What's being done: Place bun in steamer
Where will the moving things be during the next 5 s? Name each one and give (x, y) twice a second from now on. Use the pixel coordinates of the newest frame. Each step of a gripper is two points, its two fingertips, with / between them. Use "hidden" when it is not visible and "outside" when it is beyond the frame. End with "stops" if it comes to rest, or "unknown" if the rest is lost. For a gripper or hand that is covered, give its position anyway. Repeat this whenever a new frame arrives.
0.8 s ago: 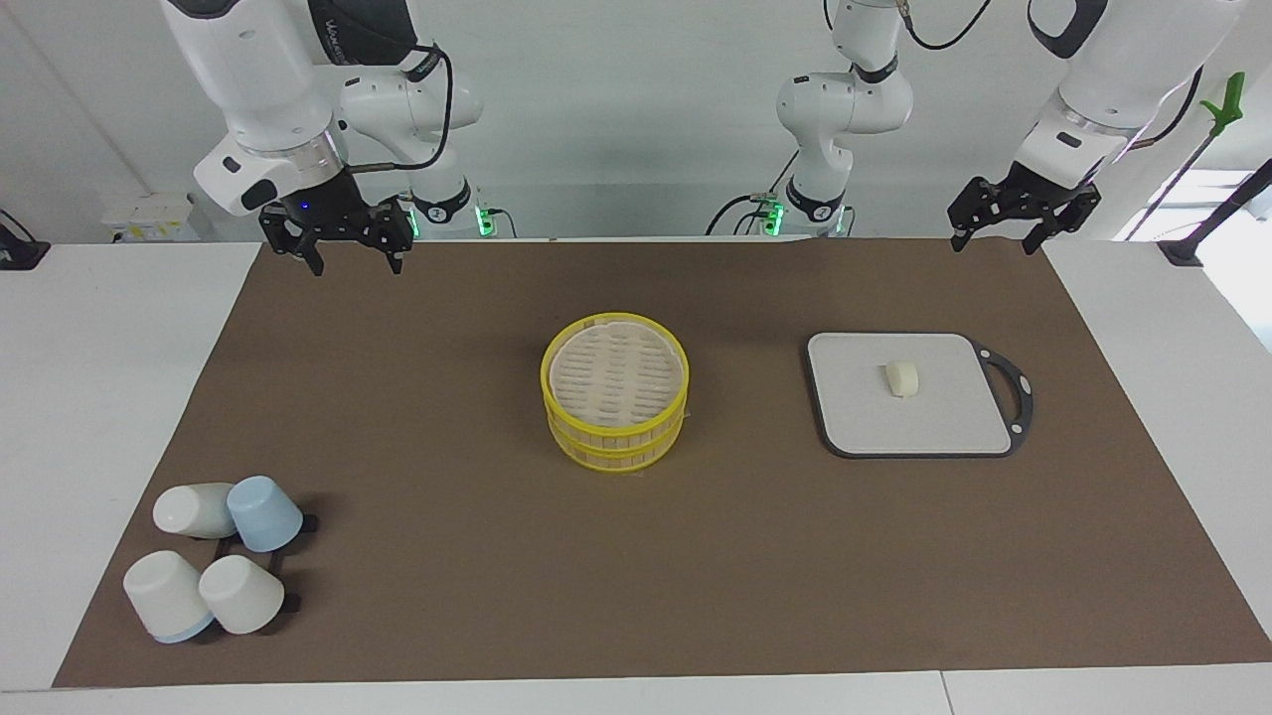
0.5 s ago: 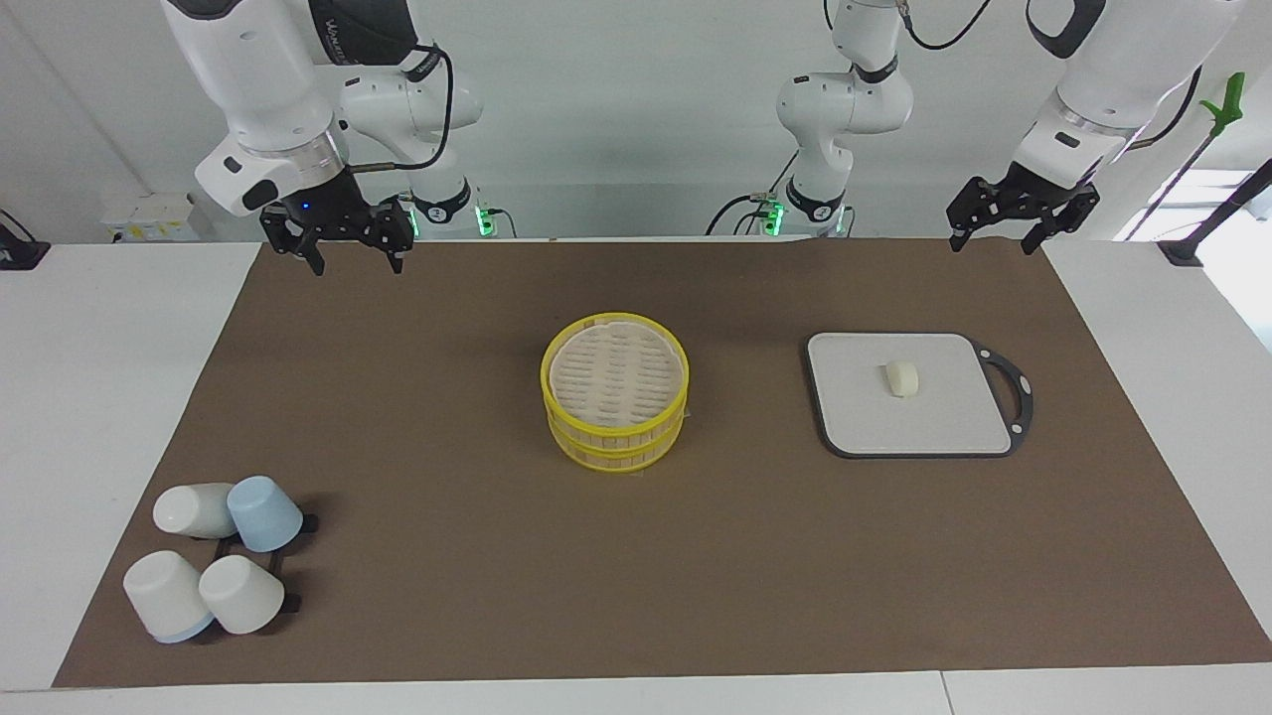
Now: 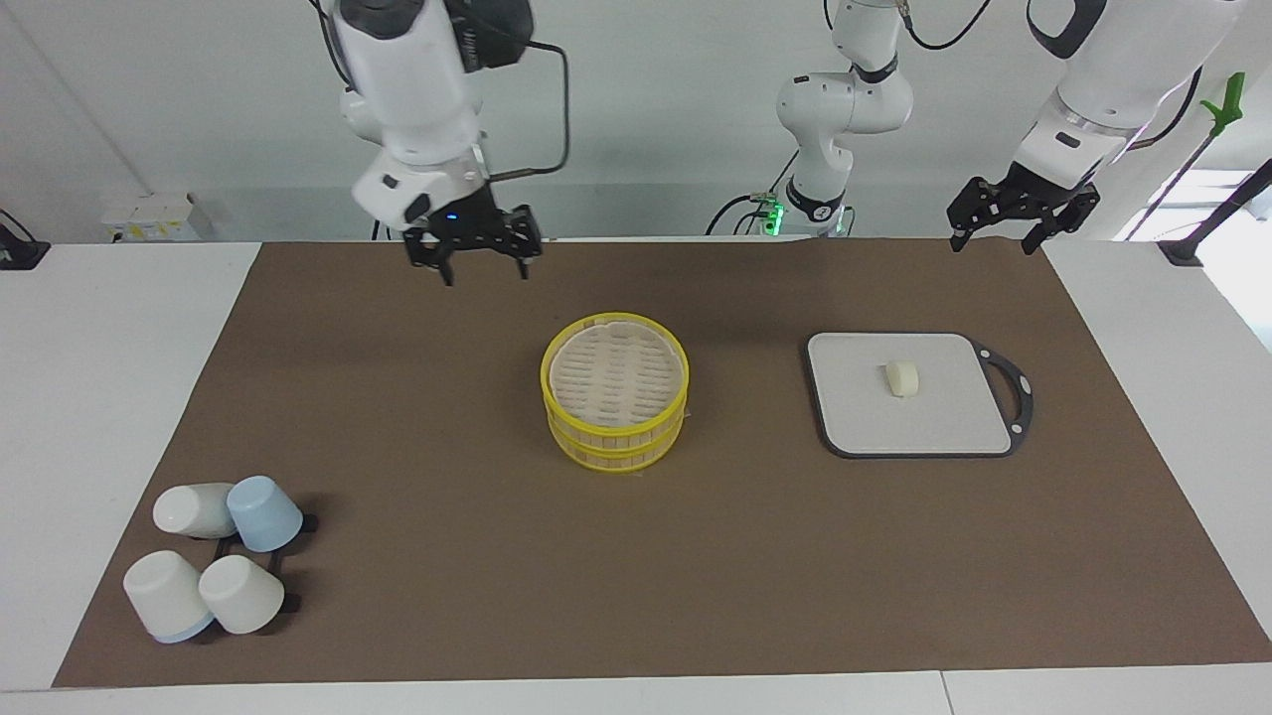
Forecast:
yellow-rimmed woven steamer lid: (616, 377) (616, 377) (616, 377) (616, 377) (570, 345) (435, 329) (341, 329) (335, 330) (334, 330) (345, 333) (488, 328)
small white bun: (902, 377) (902, 377) (902, 377) (902, 377) (901, 379) (877, 383) (762, 374) (656, 372) (625, 387) stops
robot's left gripper: (960, 247)/(1026, 248) (956, 252)/(1022, 254) (893, 334)/(947, 335) (869, 369)/(919, 371) (873, 375)/(911, 376) (881, 381)/(904, 381) (740, 381)/(763, 375) (615, 365)/(639, 362) (605, 389)/(635, 385) (647, 387)/(698, 374) (851, 313)/(906, 300)
robot's right gripper: (443, 281)/(512, 275) (650, 358)/(709, 352) (658, 368)/(713, 361) (665, 368)/(691, 364) (661, 351)/(667, 351) (494, 296)/(500, 295) (426, 312)/(432, 311) (425, 312)/(432, 311) (422, 312)/(429, 311) (423, 312)/(429, 311) (565, 307)/(571, 306)

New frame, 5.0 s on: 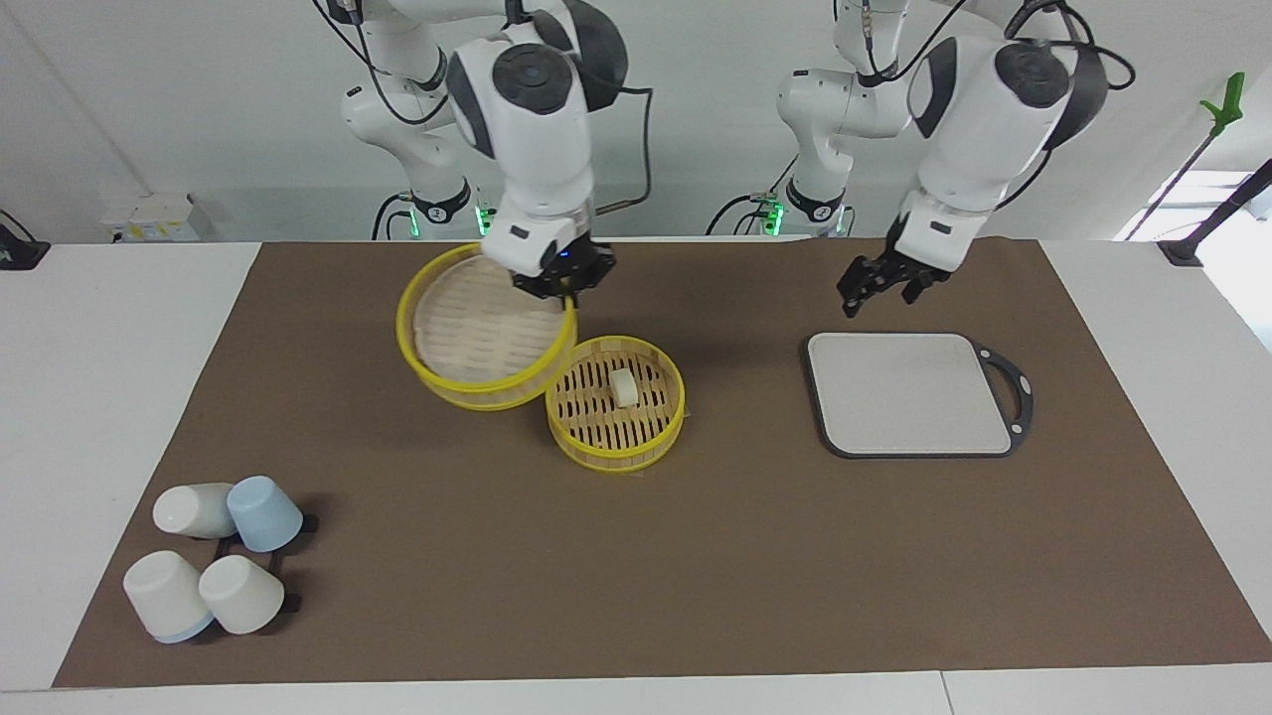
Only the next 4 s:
yellow-rimmed woven steamer lid: (487, 328) (568, 355) (613, 373) stops
robot's left gripper: (849, 314)/(903, 301) (942, 264)/(1002, 256) (948, 257)/(1010, 250) (944, 266)/(1005, 259) stops
robot's right gripper: (561, 308)/(568, 306) (686, 353)/(692, 352) (676, 364)/(681, 364) (679, 372)/(684, 370) (676, 373)/(699, 368) (572, 336)/(635, 334) (370, 241)/(441, 240) (331, 269)/(404, 262) (322, 273)/(395, 268)

